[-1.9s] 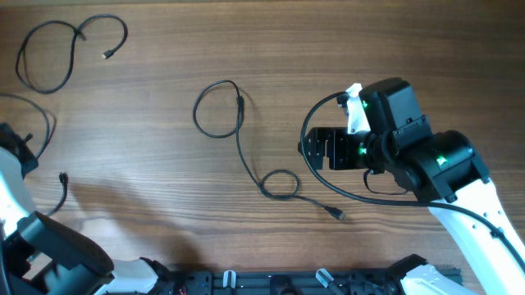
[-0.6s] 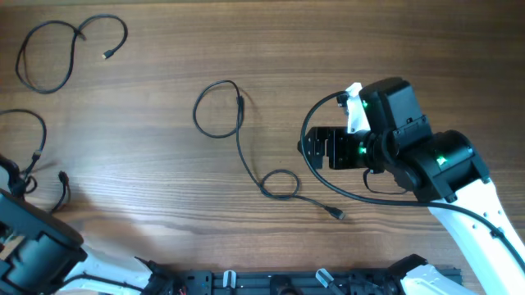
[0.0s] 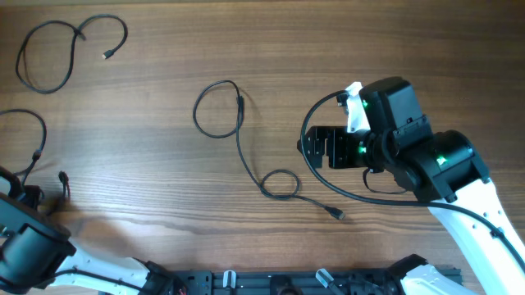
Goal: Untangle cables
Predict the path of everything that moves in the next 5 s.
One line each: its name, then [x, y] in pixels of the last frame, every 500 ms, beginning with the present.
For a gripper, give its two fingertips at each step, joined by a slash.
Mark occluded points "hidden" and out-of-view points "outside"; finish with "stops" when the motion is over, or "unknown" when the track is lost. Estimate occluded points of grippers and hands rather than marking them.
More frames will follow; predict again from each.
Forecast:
black cable with slim plugs: [33, 157] [31, 144] [41, 128] [51, 111] [59, 98] [58, 102] [57, 104] [58, 112] [61, 116] stops
robot's left gripper: [26, 236]/[31, 211] [52, 182]/[52, 182] [108, 132]/[107, 131] [115, 121]/[112, 92] [38, 120]/[63, 91] [16, 146]/[50, 129] [34, 133]/[63, 124] [54, 132]/[54, 132] [63, 97]/[63, 97] [60, 100]/[82, 91] [108, 38]/[129, 23]

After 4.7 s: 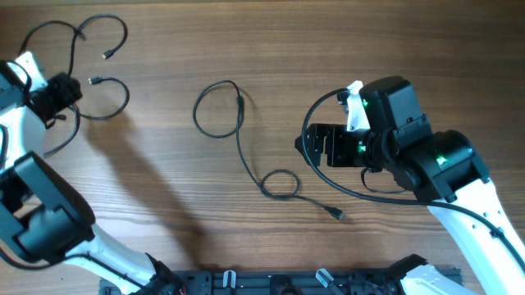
black cable with wide plug: [254, 149] [254, 149] [254, 149] [280, 148] [293, 133] [299, 119] [299, 117] [299, 116] [297, 114] [292, 124] [295, 139]
robot's left gripper: [59, 93]/[79, 81] [187, 73]/[218, 58] [233, 127]/[264, 119] [279, 134]/[279, 134] [289, 99]/[289, 99] [291, 89]/[291, 88] [294, 91]/[294, 91] [294, 92]/[294, 91] [295, 92]/[295, 92] [250, 108]/[251, 108] [221, 123]/[222, 122]
robot's right gripper: [297, 143]/[337, 144] [304, 155]/[344, 156] [348, 171]/[392, 165] [325, 162]/[367, 165] [301, 161]/[342, 164] [298, 162]/[332, 158] [303, 137]/[337, 146] [322, 133]/[331, 137] [326, 129]/[329, 131] [334, 135]/[335, 135] [373, 151]/[374, 152]

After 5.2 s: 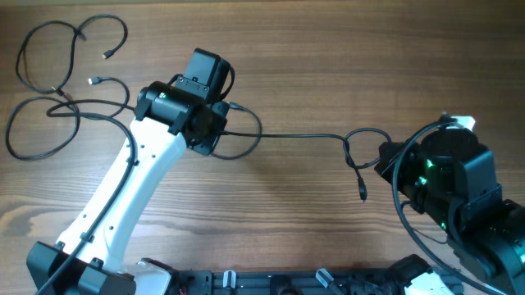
black cable with wide plug: [299, 145] [295, 143] [291, 140] [290, 138] [289, 138] [288, 132] [284, 122] [263, 119] [241, 120] [250, 129] [260, 128]
robot's left gripper: [212, 129]/[212, 128] [232, 118]/[254, 93] [279, 126]/[298, 112] [275, 138]/[292, 117] [283, 123]/[294, 106] [305, 107]/[306, 107] [280, 98]/[280, 98] [259, 92]/[259, 92] [245, 77]/[245, 77] [259, 95]/[259, 95] [267, 94]/[267, 94]
robot's right gripper: [385, 146]/[385, 147] [376, 149]/[376, 149] [336, 132]/[336, 132] [328, 125]/[329, 126] [325, 130]/[325, 130] [338, 137]/[338, 137] [348, 144]/[348, 144] [344, 145]/[346, 146] [341, 149]/[343, 150] [288, 141]/[314, 134] [291, 143]/[299, 141]

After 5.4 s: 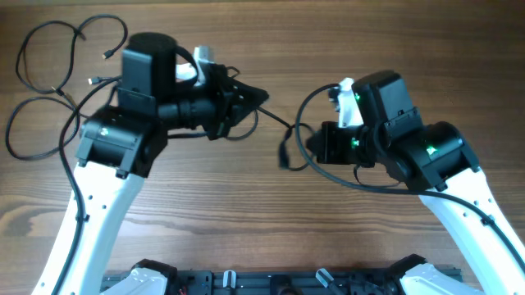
black cable with wide plug: [262, 125] [280, 124] [287, 120] [262, 130] [233, 139] [266, 139] [284, 149] [300, 168] [297, 154] [293, 140] [286, 143]
robot's left gripper: [265, 96]/[265, 96] [250, 101]/[251, 101] [260, 101]/[260, 101] [246, 108]/[246, 108] [219, 109]/[219, 109] [283, 145]/[283, 145] [300, 144]/[300, 144] [295, 169]/[295, 169] [261, 120]/[283, 128] [232, 84]/[276, 100] [264, 95]/[275, 71]
robot's right gripper: [310, 144]/[310, 144] [347, 142]/[347, 143] [363, 137]/[364, 137] [352, 127]/[352, 127] [334, 117]/[370, 142] [345, 98]/[373, 132] [317, 116]/[360, 108] [309, 120]/[321, 111] [315, 110]/[316, 110] [322, 121]/[323, 121] [312, 129]/[313, 129]

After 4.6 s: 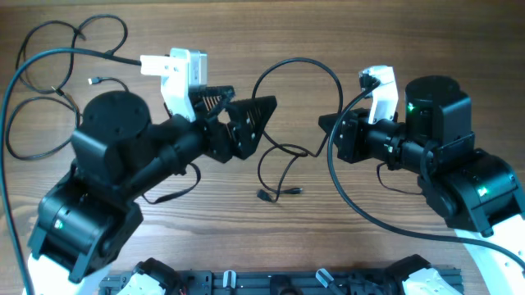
black cable with wide plug: [293, 138] [284, 143] [270, 144] [258, 148] [252, 149] [249, 149] [242, 152] [243, 148] [249, 137] [209, 127] [168, 146]
robot's left gripper: [234, 90]/[272, 99] [267, 100]/[275, 65] [281, 96]/[285, 63] [289, 94]/[292, 67] [284, 86]/[286, 68] [283, 85]/[285, 67] [283, 82]/[285, 67] [279, 75]/[279, 74] [270, 65]/[270, 65] [233, 72]/[233, 72] [132, 66]/[132, 66]
robot's right gripper: [321, 120]/[321, 120] [312, 129]/[312, 129] [292, 133]/[292, 133] [283, 134]/[284, 134] [283, 134]/[284, 134] [281, 136]/[281, 136] [272, 146]/[272, 146] [275, 142]/[275, 142] [283, 139]/[322, 136] [291, 132]/[332, 135] [293, 135]/[334, 140]

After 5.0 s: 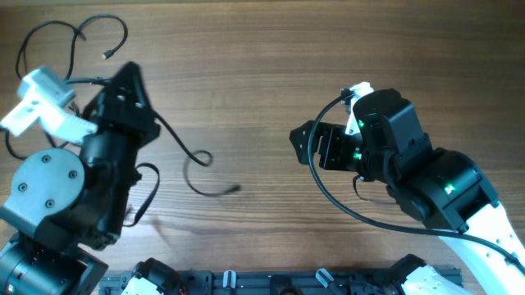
black cable with wide plug: [168, 146] [139, 149] [119, 135] [143, 124] [166, 114] [188, 114] [197, 148] [197, 148] [197, 148] [197, 148] [198, 141]
robot's left gripper: [132, 66]/[132, 66] [74, 70]/[74, 69] [50, 72]/[50, 72] [29, 108]/[29, 108] [135, 13]/[135, 13] [169, 53]/[172, 50] [96, 99]/[97, 96] [165, 141]/[196, 118] [185, 155]/[208, 141] [191, 161]/[205, 153] [196, 141]/[196, 141]

